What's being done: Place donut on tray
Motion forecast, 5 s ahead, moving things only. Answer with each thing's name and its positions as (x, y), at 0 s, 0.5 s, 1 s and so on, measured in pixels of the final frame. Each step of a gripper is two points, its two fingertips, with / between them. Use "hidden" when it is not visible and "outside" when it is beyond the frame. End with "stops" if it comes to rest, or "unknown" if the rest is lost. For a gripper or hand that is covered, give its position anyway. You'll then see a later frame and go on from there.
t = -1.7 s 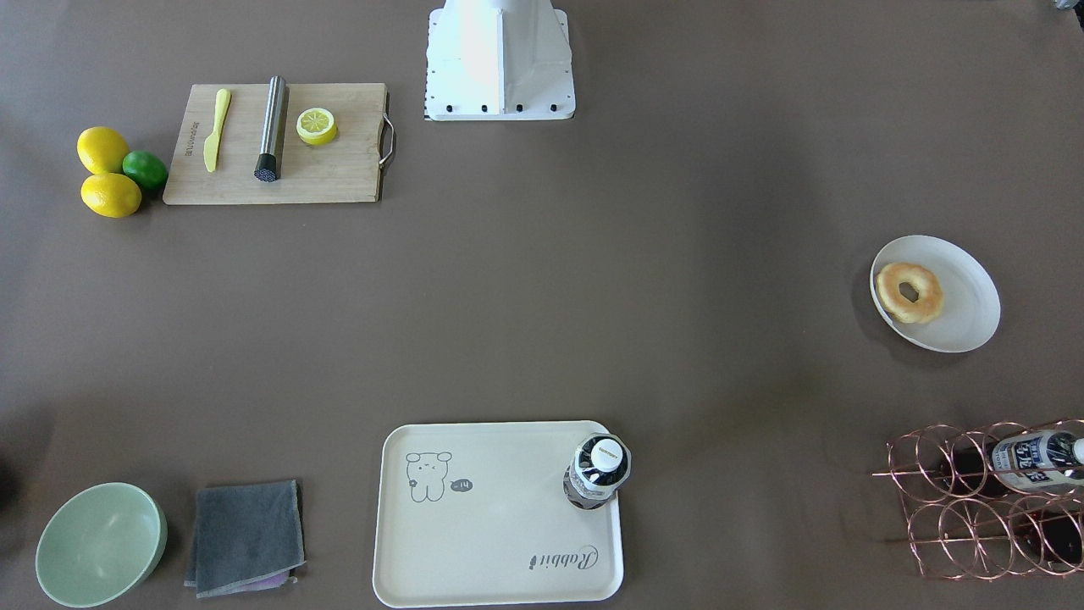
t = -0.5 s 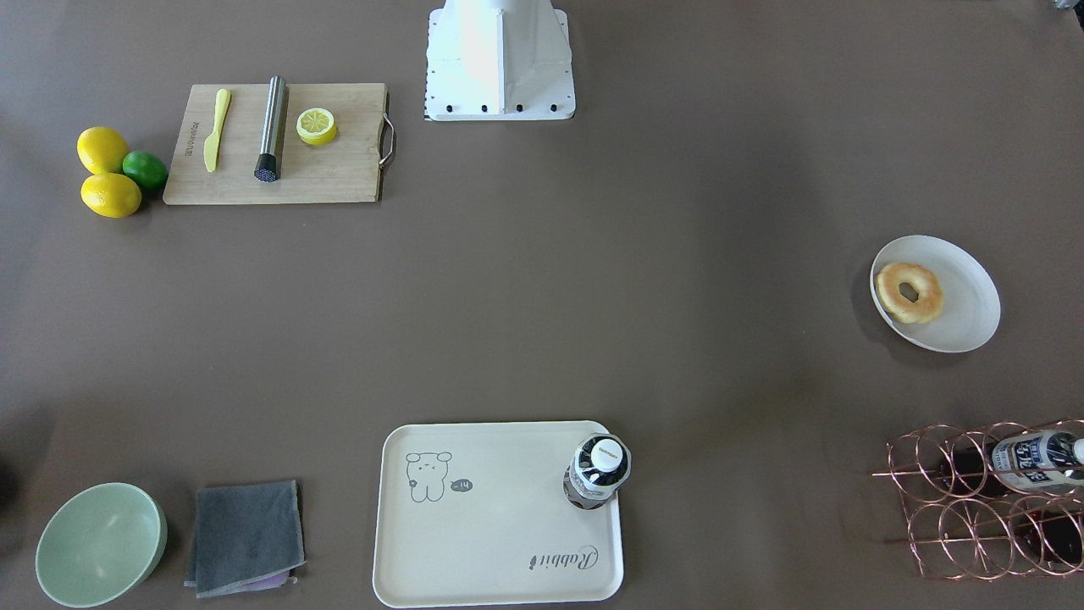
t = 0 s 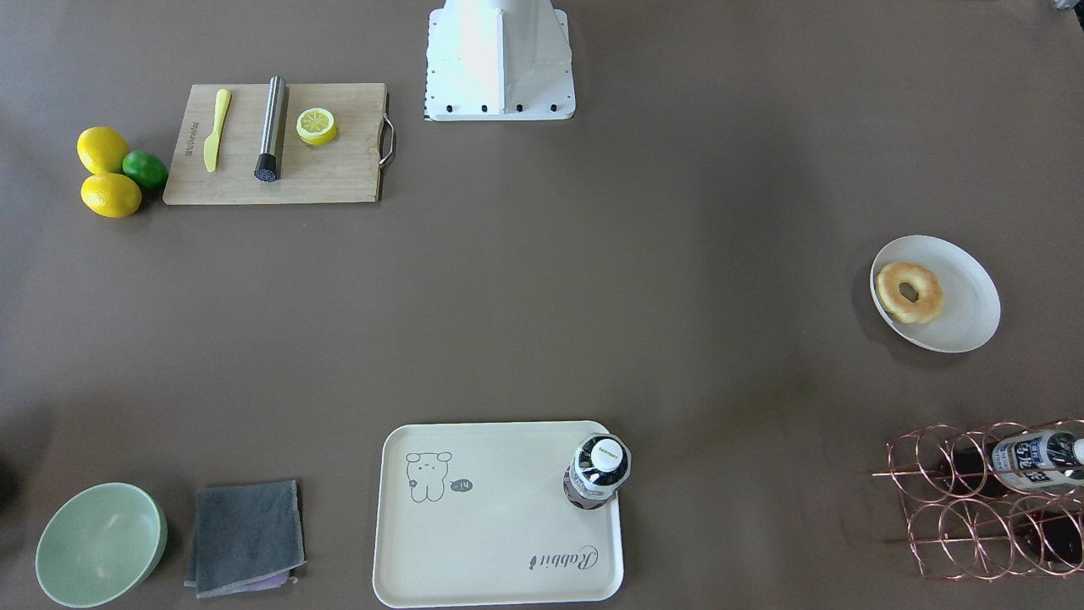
white plate: (935, 293) (935, 293) (935, 293) (935, 293) (935, 293) (934, 292) (929, 286) (924, 280) (911, 283) (816, 277) (705, 282)
golden donut: (908, 291) (908, 291) (908, 291) (908, 291) (908, 291) (907, 290) (903, 282) (898, 275) (882, 276) (787, 274) (678, 281)
robot's left gripper: outside outside outside outside outside/(1038, 254) (1032, 286)/(987, 276) (998, 286)/(966, 279) (979, 285)/(967, 283) (966, 288)/(962, 287) (891, 280)/(890, 280) (780, 275)/(778, 275)

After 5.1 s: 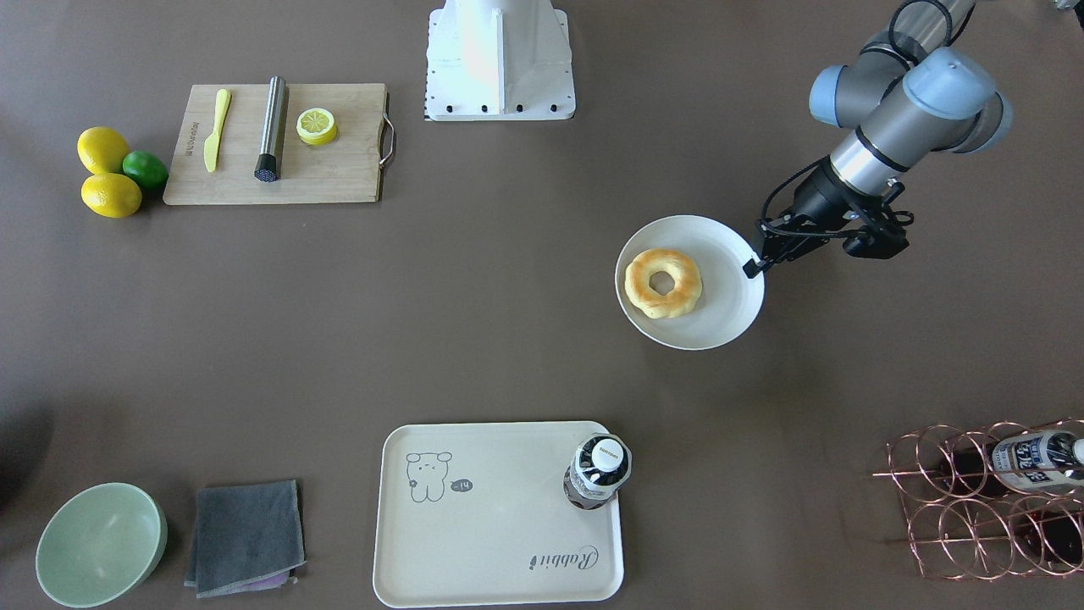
white plate: (689, 283) (562, 277) (487, 266) (436, 254) (386, 242) (374, 240) (375, 241) (376, 242) (374, 249) (371, 258) (370, 287)
golden donut: (662, 283) (538, 283) (463, 276) (413, 265) (362, 254) (351, 252) (353, 253) (355, 254) (354, 261) (352, 269) (351, 297)
robot's left gripper: (766, 275)/(764, 275) (630, 270)/(628, 270) (510, 232)/(507, 232) (456, 227)/(453, 227) (440, 220)/(438, 220) (438, 217)/(436, 217) (441, 218)/(438, 218) (441, 217)/(439, 218) (443, 214)/(440, 214) (511, 203)/(475, 203) (638, 206)/(580, 200)
robot's right gripper: outside (119, 277)/(75, 264) (260, 244)/(219, 227) (337, 205)/(300, 185) (360, 197)/(332, 178) (359, 197)/(336, 181) (355, 192)/(347, 186) (353, 190)/(348, 186) (351, 189)/(350, 187) (350, 192)/(349, 191) (340, 237)/(340, 235)

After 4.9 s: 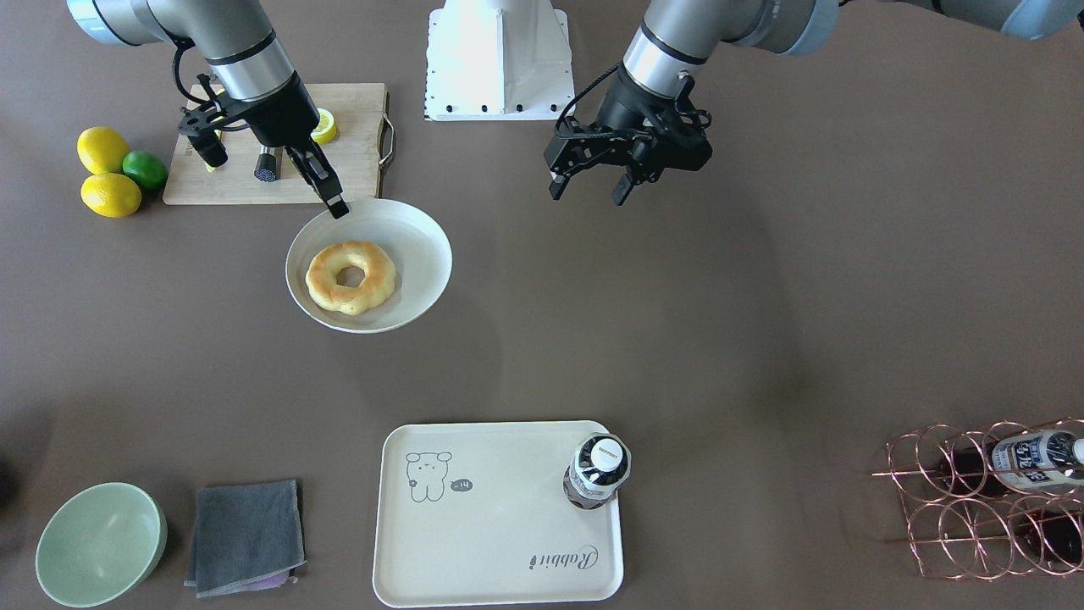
white plate: (369, 266) (376, 421) (425, 515) (445, 525) (460, 523) (473, 522) stops
golden donut: (351, 276) (354, 430) (403, 526) (425, 535) (442, 531) (456, 527) stops
robot's left gripper: (623, 204)/(565, 199) (724, 214)/(666, 202) (765, 215)/(710, 201) (781, 218)/(725, 205) (780, 221)/(725, 208) (809, 221)/(752, 205) (966, 243)/(906, 220) outside/(1042, 217) outside outside outside
robot's right gripper: (341, 225)/(340, 223) (347, 331)/(347, 329) (402, 438)/(402, 436) (444, 457)/(443, 454) (449, 449)/(428, 423) (358, 431)/(320, 392) (137, 361)/(84, 335) outside outside outside outside

